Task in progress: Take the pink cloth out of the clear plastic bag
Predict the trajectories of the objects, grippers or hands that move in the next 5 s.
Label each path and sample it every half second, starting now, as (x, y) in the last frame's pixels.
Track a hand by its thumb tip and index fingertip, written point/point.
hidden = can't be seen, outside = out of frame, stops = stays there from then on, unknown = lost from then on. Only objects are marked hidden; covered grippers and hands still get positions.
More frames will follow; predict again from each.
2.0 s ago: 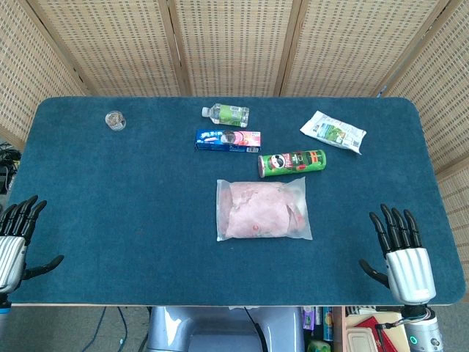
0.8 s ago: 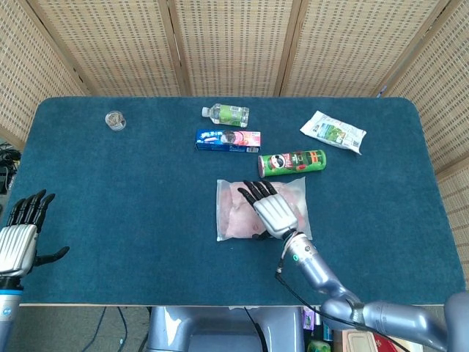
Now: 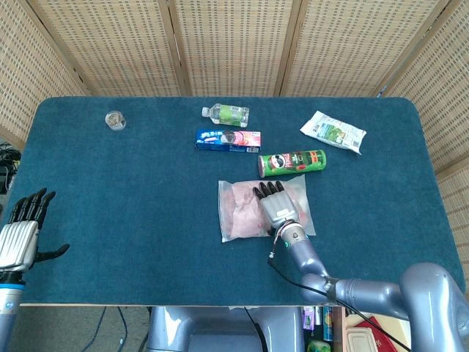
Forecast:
pink cloth: (265, 209) (258, 210) (224, 205) (205, 203) (204, 200) (206, 199) (212, 201) (220, 202) (225, 200) stops
clear plastic bag: (265, 208) (264, 212) (230, 205) (212, 204) (211, 201) (212, 200) (218, 201) (223, 202) (226, 200) stops
left robot hand: (69, 245)/(55, 192) (75, 244)/(62, 191) (112, 216)/(111, 164) (153, 209)/(161, 170) (165, 210)/(177, 176) (173, 212)/(186, 180) (183, 213)/(196, 183) (194, 210)/(203, 184) (202, 206)/(208, 181) (207, 205)/(213, 180) (206, 205)/(212, 180)
right robot hand: (268, 231)/(254, 188) (265, 224)/(258, 200) (236, 216)/(224, 189) (218, 214)/(206, 187) (216, 213)/(205, 185) (217, 213)/(206, 183) (222, 211)/(211, 183) (241, 202)/(231, 156) (280, 213)/(269, 177) (279, 237)/(273, 228) (260, 243)/(254, 236)

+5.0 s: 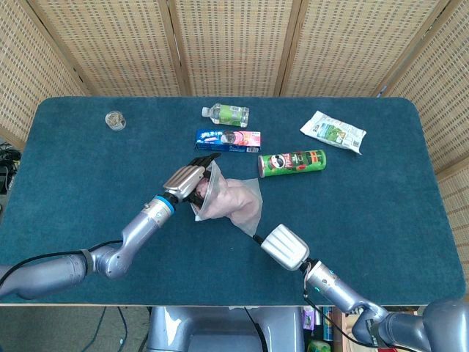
pink cloth: (227, 199) (227, 198) (227, 199) (228, 199) (229, 199) (232, 197) (232, 199) (232, 202) (231, 206) (225, 196) (176, 164)
clear plastic bag: (229, 199) (229, 198) (229, 198) (229, 198) (231, 198) (234, 197) (233, 198) (234, 201) (235, 206) (241, 200) (268, 183)
left robot hand: (206, 205)/(212, 180) (206, 205)/(211, 180) (206, 205)/(211, 180) (207, 205)/(211, 180) (207, 205)/(211, 181) (210, 206)/(213, 182) (211, 208)/(214, 183) (213, 210)/(216, 186) (213, 210)/(216, 187) (206, 197)/(213, 182) (153, 166)/(160, 145)
right robot hand: (260, 243)/(254, 236) (252, 235)/(246, 227) (249, 225)/(236, 233) (244, 222)/(230, 236) (248, 219)/(237, 232) (257, 217)/(247, 229) (253, 218)/(242, 230) (251, 216)/(237, 228) (250, 218)/(243, 227) (261, 213)/(254, 221) (293, 196)/(286, 204)

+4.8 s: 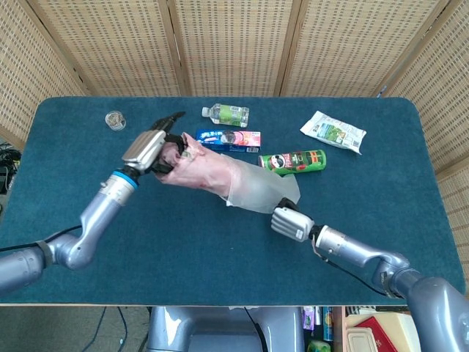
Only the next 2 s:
pink cloth: (199, 168) (142, 157) (108, 161) (106, 179) (104, 183)
clear plastic bag: (259, 187) (281, 176) (291, 171) (283, 179) (279, 186)
left robot hand: (171, 169)/(181, 153) (126, 160)/(129, 134) (92, 162)/(85, 119) (72, 198)/(52, 139) (58, 235)/(34, 180)
right robot hand: (284, 199)/(278, 208) (306, 191)/(299, 199) (316, 198)/(307, 193) (328, 227)/(324, 195) (354, 247)/(359, 199)

